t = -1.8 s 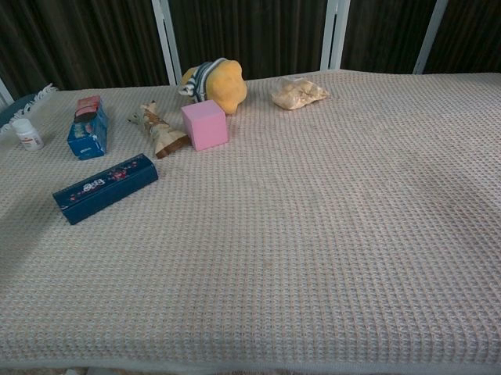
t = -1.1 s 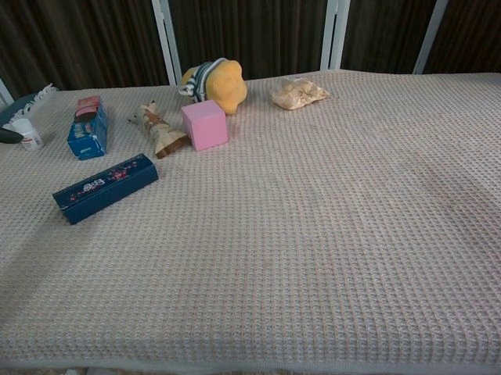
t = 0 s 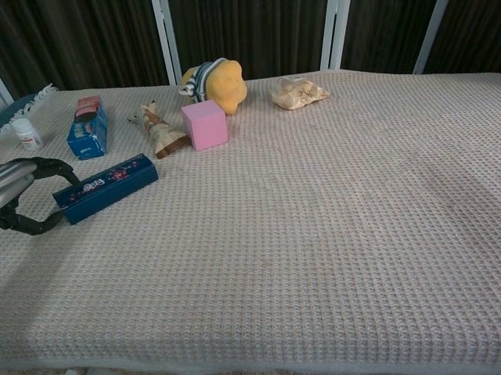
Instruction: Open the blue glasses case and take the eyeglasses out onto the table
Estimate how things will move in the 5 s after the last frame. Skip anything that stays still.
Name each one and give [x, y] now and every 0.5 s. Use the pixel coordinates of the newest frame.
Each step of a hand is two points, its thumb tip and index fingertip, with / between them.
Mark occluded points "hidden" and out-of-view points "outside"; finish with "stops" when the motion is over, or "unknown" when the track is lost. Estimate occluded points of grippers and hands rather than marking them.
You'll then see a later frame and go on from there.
blue glasses case: [106, 188] [106, 188] [106, 187] [106, 187] [108, 185] [110, 183] [110, 184] [110, 184] [110, 184] [102, 195] [109, 212]
five-fingered robot hand: [63, 212]/[81, 187] [62, 211]/[78, 190] [61, 209]/[76, 190] [59, 204]/[76, 190] [51, 192]/[65, 180] [46, 179]/[56, 164] [76, 183]/[88, 156] [85, 204]/[100, 179] [69, 220]/[84, 197] [75, 240]/[94, 216] [108, 253]/[129, 220]

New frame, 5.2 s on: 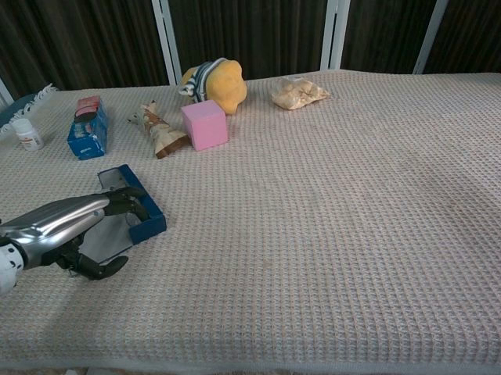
blue glasses case: [114, 220] [128, 214] [135, 191] [142, 202] [152, 208] [162, 207] stops
thin-framed eyeglasses: [129, 205] [137, 197] [148, 181] [150, 185] [160, 189] [167, 187] stops
five-fingered robot hand: [127, 258]/[148, 220] [150, 241]/[168, 205] [174, 223]/[190, 184] [175, 225]/[189, 188] [185, 225]/[199, 190] [198, 213]/[211, 184] [196, 196]/[209, 169] [170, 177]/[184, 146] [160, 177]/[172, 161] [167, 177]/[176, 167] [166, 177]/[174, 170]

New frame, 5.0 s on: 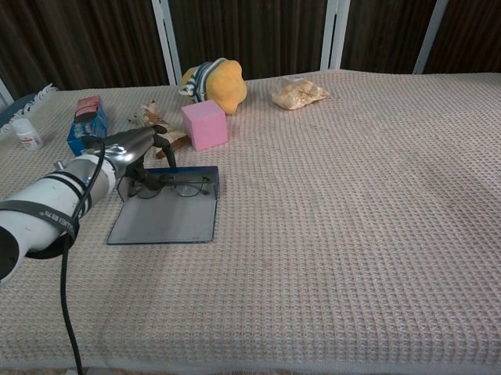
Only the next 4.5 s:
blue glasses case: [164, 206] [164, 204] [169, 188] [170, 173] [165, 178] [151, 162] [121, 156] [113, 167] stops
thin-framed eyeglasses: [168, 187] [168, 184] [168, 167] [164, 162] [159, 206] [161, 212] stops
five-fingered robot hand: [166, 177]/[175, 170] [165, 174]/[174, 167] [165, 156]/[174, 147] [162, 139]/[170, 129] [160, 143]/[166, 133] [144, 129]/[150, 120] [115, 125]/[117, 107] [106, 145]/[104, 102] [86, 175]/[99, 116] outside

